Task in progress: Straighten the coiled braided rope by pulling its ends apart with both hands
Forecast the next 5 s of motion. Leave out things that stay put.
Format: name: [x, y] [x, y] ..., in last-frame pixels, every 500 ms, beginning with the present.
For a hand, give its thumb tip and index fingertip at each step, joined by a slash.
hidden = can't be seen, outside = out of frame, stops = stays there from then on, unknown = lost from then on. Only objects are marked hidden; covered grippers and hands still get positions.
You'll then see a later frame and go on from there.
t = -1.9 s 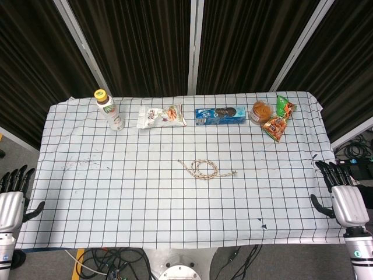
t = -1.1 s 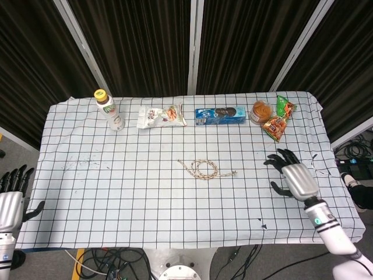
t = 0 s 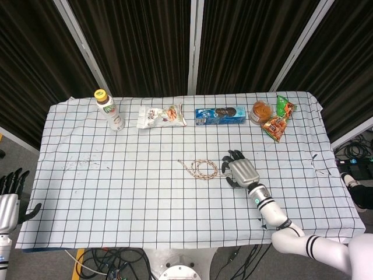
left robot hand: [41, 204]/[29, 171] [40, 204]/[27, 171] [39, 204]/[27, 172] [39, 204]/[27, 172] [39, 204]/[28, 172] [40, 204]/[29, 172] [51, 199]/[44, 166] [92, 186]/[96, 157] [143, 177]/[150, 161] [166, 177]/[174, 163] [181, 175]/[186, 164]
right robot hand: [227, 178]/[223, 173] [225, 177]/[222, 174] [224, 177]/[222, 174] [223, 177]/[221, 174] [222, 176]/[220, 174] [222, 176]/[220, 173] [224, 174]/[221, 172] [228, 171]/[226, 170] [227, 169]/[225, 168] [225, 168]/[223, 167] [224, 168]/[222, 167]

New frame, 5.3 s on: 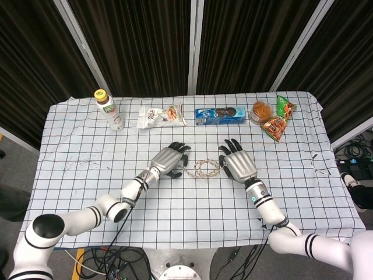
braided rope: [207, 169] [207, 169] [207, 169] [207, 169] [207, 168] [207, 167] [197, 162] [195, 166] [196, 173] [195, 176] [195, 177]
left robot hand: [181, 173]/[185, 166] [183, 172]/[186, 168] [184, 171]/[185, 168] [184, 170]/[185, 168] [184, 170]/[184, 168] [176, 166]/[177, 164] [133, 160]/[134, 157] [116, 165]/[116, 162] [105, 172]/[105, 170] [106, 175]/[108, 168] [97, 173]/[99, 155]
right robot hand: [224, 167]/[222, 166] [224, 167]/[222, 166] [224, 167]/[222, 166] [224, 167]/[223, 166] [225, 167]/[223, 166] [229, 166]/[227, 165] [257, 163]/[254, 161] [272, 166]/[270, 164] [284, 170]/[282, 169] [279, 177]/[277, 167] [286, 178]/[285, 156]

